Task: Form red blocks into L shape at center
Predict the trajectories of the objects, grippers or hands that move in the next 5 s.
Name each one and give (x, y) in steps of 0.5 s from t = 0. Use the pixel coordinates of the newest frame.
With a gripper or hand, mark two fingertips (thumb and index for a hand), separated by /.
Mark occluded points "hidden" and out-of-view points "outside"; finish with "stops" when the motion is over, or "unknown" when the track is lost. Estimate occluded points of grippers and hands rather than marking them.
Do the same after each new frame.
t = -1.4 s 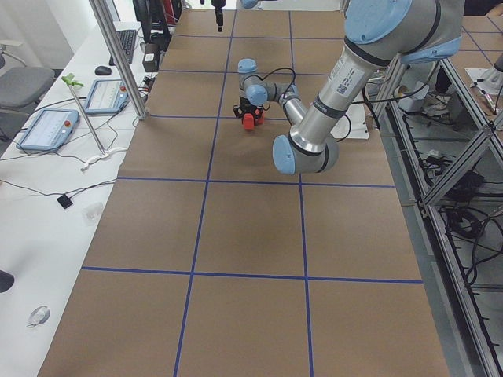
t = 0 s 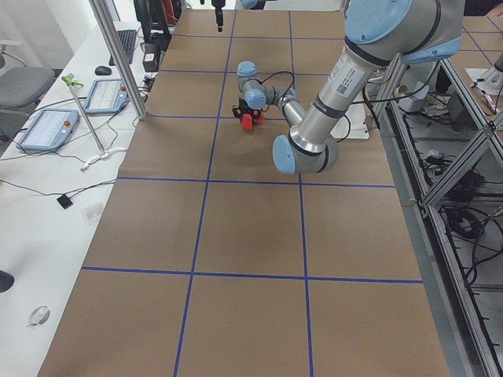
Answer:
human hand on the left: outside outside outside outside outside (70, 8)/(70, 14) (66, 10)/(67, 17) (59, 11)/(61, 19) (44, 8)/(46, 15) (29, 4)/(30, 11) (17, 4)/(19, 11)
robot's left gripper: (242, 124)/(252, 124) (241, 125)/(252, 126) (239, 122)/(254, 124) (236, 118)/(253, 120) (236, 109)/(254, 111) (225, 109)/(244, 110) (210, 118)/(227, 114) (207, 141)/(219, 129) (198, 181)/(207, 164) (199, 228)/(207, 205) (207, 257)/(212, 231)
robot's right gripper: (221, 34)/(219, 26) (220, 34)/(219, 26) (220, 34)/(219, 26) (220, 34)/(219, 26) (220, 34)/(219, 26) (220, 34)/(219, 26) (221, 34)/(219, 26) (222, 33)/(220, 26) (225, 25)/(222, 18) (237, 14)/(234, 7) (247, 8)/(245, 1)

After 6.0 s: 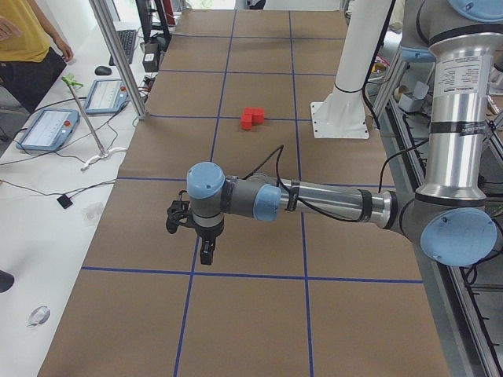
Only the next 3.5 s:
human hand on the left: (13, 24)/(21, 32) (14, 12)/(22, 18) (16, 4)/(23, 8) (24, 37)/(29, 45) (33, 70)/(35, 81) (33, 84)/(34, 95) (29, 88)/(31, 98) (26, 93)/(27, 101)

